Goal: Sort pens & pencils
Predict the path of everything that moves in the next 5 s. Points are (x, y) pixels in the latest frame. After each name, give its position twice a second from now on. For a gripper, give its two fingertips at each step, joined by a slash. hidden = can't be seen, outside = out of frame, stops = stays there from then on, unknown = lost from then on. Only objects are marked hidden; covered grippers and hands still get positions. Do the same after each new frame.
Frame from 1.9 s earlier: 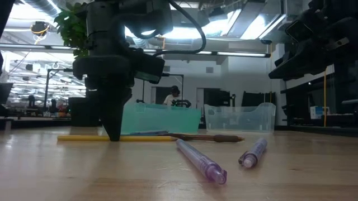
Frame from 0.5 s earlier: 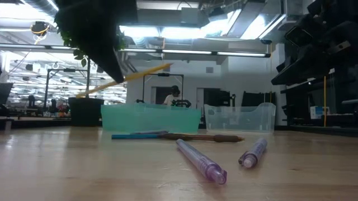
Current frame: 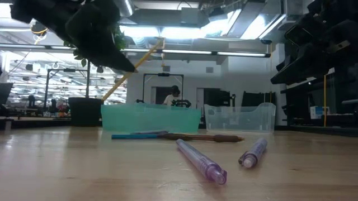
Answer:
yellow pencil: (133, 70) (142, 62) (146, 64) (146, 70) (150, 82) (156, 95) (153, 106) (152, 109) hidden hidden hidden
robot's left gripper: (134, 70)/(134, 70) (143, 64)/(143, 64) (147, 64)/(147, 64) (146, 70)/(146, 70) (151, 84)/(151, 84) (151, 96)/(151, 96) (149, 108)/(150, 109) (147, 110)/(147, 110) (150, 106)/(151, 107) (166, 67)/(166, 67) (162, 46)/(162, 45)
robot's right gripper: (276, 82)/(272, 84) (276, 82)/(272, 84) (276, 82)/(272, 84) (276, 82)/(272, 84) (271, 83)/(268, 84) (272, 84)/(268, 86) (272, 85)/(269, 86) (272, 85)/(269, 86) (272, 85)/(269, 86) (276, 92)/(273, 93) (281, 89)/(277, 92)

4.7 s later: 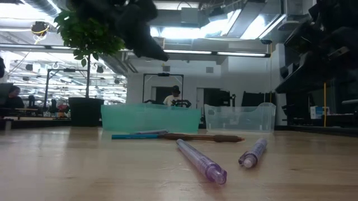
robot's left gripper: (168, 59)/(168, 59) (154, 46)/(153, 44) (137, 29)/(137, 29) (141, 53)/(139, 47) (161, 78)/(159, 76) (160, 112)/(158, 112) (153, 125)/(149, 126) (152, 137)/(149, 139) (158, 136)/(156, 137) (152, 138)/(151, 139) (150, 139)/(150, 139)
robot's right gripper: (280, 93)/(276, 94) (277, 85)/(273, 87) (263, 81)/(259, 83) (261, 79)/(257, 82) (261, 81)/(257, 83) (262, 85)/(259, 87) (264, 89)/(261, 91) stops

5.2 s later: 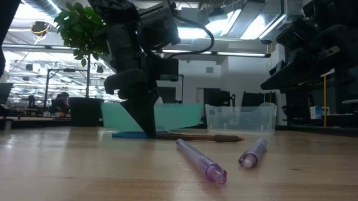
blue pencil: (158, 135) (163, 135) (165, 136) (165, 136) (165, 136) (169, 134) (166, 133) stops
green plastic bin: (152, 117) (142, 118) stops
robot's left gripper: (151, 139)/(151, 139) (154, 133)/(154, 133) (160, 129)/(160, 129) (182, 114)/(182, 114) (178, 117)/(177, 118) (182, 129)/(181, 132) (178, 117)/(177, 120) (157, 111)/(157, 112) (143, 82)/(143, 82) (120, 93)/(120, 93) (117, 109)/(117, 109)
robot's right gripper: (264, 89)/(260, 90) (264, 89)/(261, 91) (264, 89)/(261, 91) (264, 89)/(260, 91) (263, 89)/(260, 91) (262, 90)/(259, 91) (263, 91)/(259, 92) (256, 86)/(254, 87) (226, 88)/(225, 88) (209, 85)/(208, 85) (209, 85)/(208, 85)

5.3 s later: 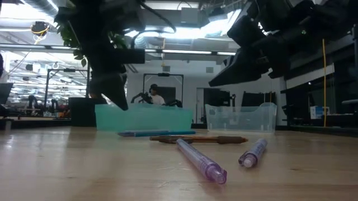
blue pencil: (166, 133) (166, 133) (166, 133) (166, 133) (170, 134) (179, 135) (189, 137) (197, 138) stops
robot's left gripper: (126, 109)/(126, 109) (126, 112)/(126, 112) (138, 88)/(138, 88) (159, 102)/(159, 102) (172, 111)/(172, 111) (175, 123)/(175, 123) (169, 135)/(169, 135) (185, 109)/(185, 109) (192, 94)/(192, 94) (214, 86)/(215, 86) (214, 94)/(218, 92)
robot's right gripper: (210, 86)/(209, 86) (211, 88)/(210, 88) (211, 87)/(210, 87) (211, 87)/(210, 87) (211, 87)/(210, 87) (211, 88)/(210, 88) (211, 87)/(210, 87) (211, 87)/(210, 87) (233, 71)/(232, 71) (257, 76)/(256, 76) (264, 80)/(263, 79)

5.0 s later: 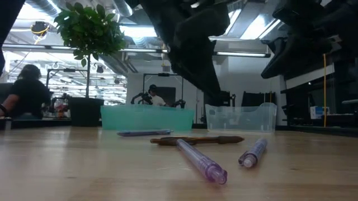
blue pencil: (199, 138) (199, 138) (199, 138) (199, 138) (201, 138) (202, 138) (194, 126) (184, 109) (170, 85) (158, 64) (159, 64)
robot's left gripper: (214, 94)/(218, 92) (212, 119)/(216, 118) (202, 142)/(206, 141) (193, 155)/(197, 156) (193, 156)/(194, 156) (193, 156)/(193, 156) (186, 137)/(186, 137) (185, 105)/(185, 105) (167, 87)/(167, 87) (160, 63)/(160, 63) (160, 65)/(160, 64)
robot's right gripper: (264, 80)/(263, 79) (265, 81)/(264, 81) (267, 84)/(266, 84) (267, 84)/(266, 84) (268, 84)/(266, 84) (268, 84)/(266, 84) (269, 87)/(267, 87) (275, 99)/(273, 98) (281, 99)/(279, 99) stops

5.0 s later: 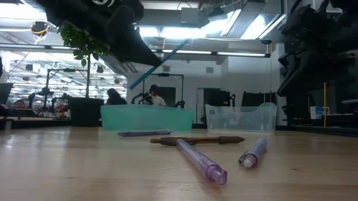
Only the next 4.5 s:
blue pencil: (159, 64) (160, 59) (154, 68) (152, 77) (150, 86) (152, 103) (152, 109) hidden hidden hidden
robot's left gripper: (160, 65)/(160, 64) (160, 61)/(160, 61) (155, 68)/(155, 68) (151, 73)/(151, 73) (151, 85)/(151, 85) (149, 106)/(150, 106) (150, 106)/(150, 106) (147, 106)/(148, 107) (154, 89)/(155, 89) (159, 56)/(159, 54)
robot's right gripper: (280, 98)/(278, 98) (280, 98)/(278, 98) (276, 96)/(274, 96) (276, 96)/(274, 96) (272, 97)/(271, 96) (271, 96)/(270, 95) (271, 95)/(269, 95) (271, 95)/(269, 95) (269, 93)/(268, 93) (268, 87)/(266, 88)

